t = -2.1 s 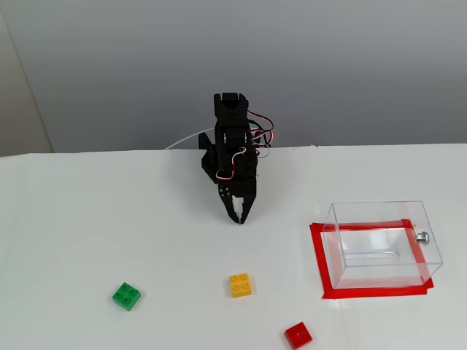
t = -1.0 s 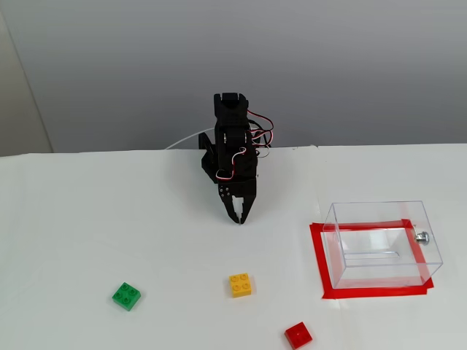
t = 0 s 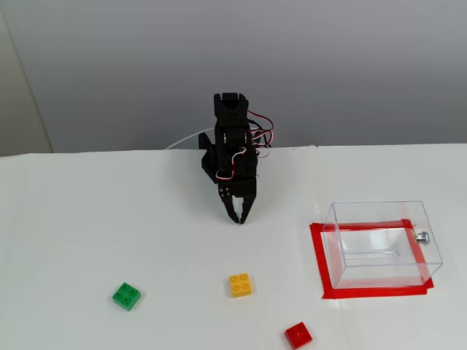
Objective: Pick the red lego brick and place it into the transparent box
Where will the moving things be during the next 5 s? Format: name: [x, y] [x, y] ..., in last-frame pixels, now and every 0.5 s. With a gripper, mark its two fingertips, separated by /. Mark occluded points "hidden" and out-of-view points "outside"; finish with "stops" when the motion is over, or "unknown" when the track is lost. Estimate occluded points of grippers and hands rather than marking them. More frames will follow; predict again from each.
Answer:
gripper: [239, 237]/[239, 237] [240, 240]/[240, 240] [243, 258]/[243, 258] [250, 280]/[250, 280] [274, 293]/[274, 293] [289, 313]/[289, 313] [293, 321]/[293, 321] [294, 328]/[275, 337] [301, 329]/[269, 345] [312, 327]/[277, 347] [312, 335]/outside

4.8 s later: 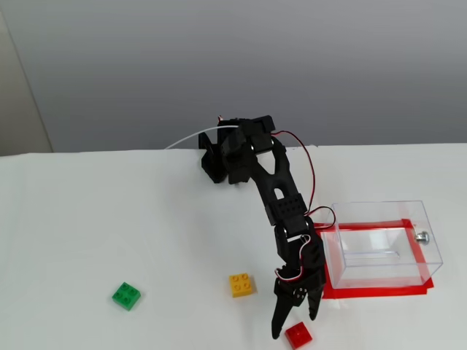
red lego brick: [298, 335] [298, 335] [298, 335] [298, 335] [298, 335] [301, 335] [307, 334] [308, 334] [311, 335] [319, 321] [345, 289]
gripper: [312, 331]/outside [310, 337]/outside [314, 342]/outside [313, 339]/outside [311, 339]/outside [311, 340]/outside [311, 341]/outside [311, 341]/outside [311, 341]/[298, 349] [324, 334]/[310, 342] [344, 292]/[330, 301]

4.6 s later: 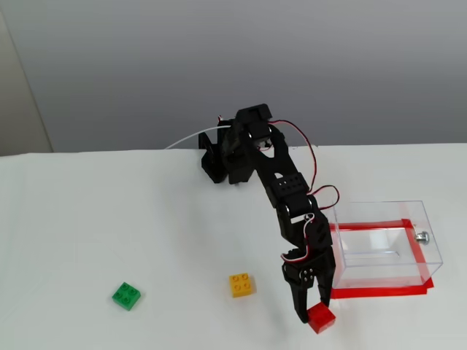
red lego brick: [320, 318] [351, 281] [382, 244] [396, 230] [384, 250] [377, 268] stops
gripper: [325, 328]/[311, 336] [350, 284]/[337, 293] [391, 249]/[383, 260] [398, 230]/[394, 241] [393, 234]/[390, 246] [393, 233]/[388, 253] [393, 233]/[391, 241] [385, 237]/[385, 237] [355, 232]/[355, 232] [290, 221]/[290, 221] [249, 216]/[249, 216]

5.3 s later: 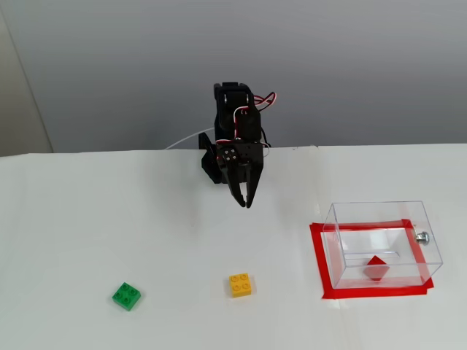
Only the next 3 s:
gripper: [246, 224]/[246, 224] [244, 247]/[244, 247] [244, 256]/[244, 256] [241, 243]/[241, 243] stops

